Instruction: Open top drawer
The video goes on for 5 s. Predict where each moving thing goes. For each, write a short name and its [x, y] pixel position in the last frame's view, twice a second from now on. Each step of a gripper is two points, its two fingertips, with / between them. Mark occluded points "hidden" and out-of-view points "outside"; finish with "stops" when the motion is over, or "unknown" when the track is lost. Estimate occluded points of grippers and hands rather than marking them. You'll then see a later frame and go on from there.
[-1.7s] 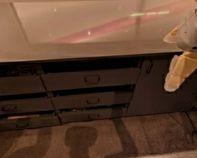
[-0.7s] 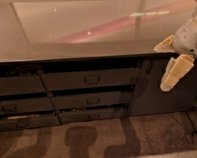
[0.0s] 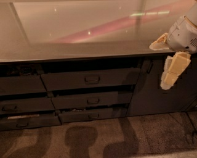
robot gripper: [150, 48]/[165, 89] [146, 48]/[165, 87] [145, 45]/[163, 86] [145, 43]/[160, 83] [144, 49]/[156, 82] [142, 56]/[152, 84] [140, 56]/[151, 86] [141, 61]/[152, 99] [141, 74]/[151, 115] [141, 73]/[151, 112] [141, 71]/[147, 105]

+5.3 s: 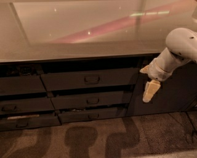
robot gripper: [140, 71]/[145, 102] [140, 76]/[147, 108] [143, 89]/[152, 128] [142, 86]/[150, 123] [141, 84]/[148, 117] [130, 83]/[137, 112] [125, 84]/[133, 112] [128, 94]/[135, 125] [128, 97]/[135, 130] [127, 94]/[133, 128] [122, 93]/[129, 129]

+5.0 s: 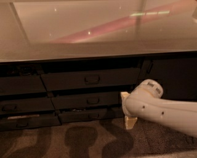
robot gripper: [122, 93]/[129, 129] [123, 93]/[129, 129] [124, 90]/[130, 126] [123, 79]/[128, 113] [123, 74]/[129, 107] [125, 73]/[129, 107] [127, 72]/[128, 106] [126, 72]/[128, 106] [129, 69]/[129, 102] [131, 66]/[131, 98] [132, 64]/[131, 93]

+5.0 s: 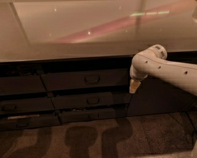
robot gripper: [132, 64]/[131, 93] [122, 67]/[125, 97] [118, 67]/[123, 98] [119, 67]/[123, 97] [123, 66]/[123, 95] [121, 67]/[123, 95] [121, 67]/[124, 96] [122, 66]/[123, 95] [123, 66]/[124, 94] [123, 66]/[122, 88] [123, 66]/[122, 84]

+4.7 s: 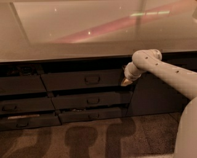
robot gripper: [123, 66]/[122, 85] [123, 66]/[122, 83] [123, 67]/[121, 81] [123, 67]/[121, 79] [123, 68]/[122, 79] [123, 69]/[122, 80] [123, 69]/[122, 80] [123, 69]/[123, 80] [124, 70]/[123, 81] stops

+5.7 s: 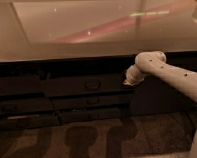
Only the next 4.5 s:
dark gray drawer: [91, 81] [91, 82] [91, 82] [90, 82] [90, 83] [90, 83] [90, 84] [90, 85] stops
robot gripper: [124, 72]/[123, 83] [124, 72]/[123, 84] [124, 73]/[123, 85] [124, 74]/[123, 86] [124, 75]/[124, 87] [125, 76]/[124, 88] [125, 77]/[124, 88] [125, 78]/[124, 89] [125, 78]/[124, 90] [125, 80]/[125, 91]

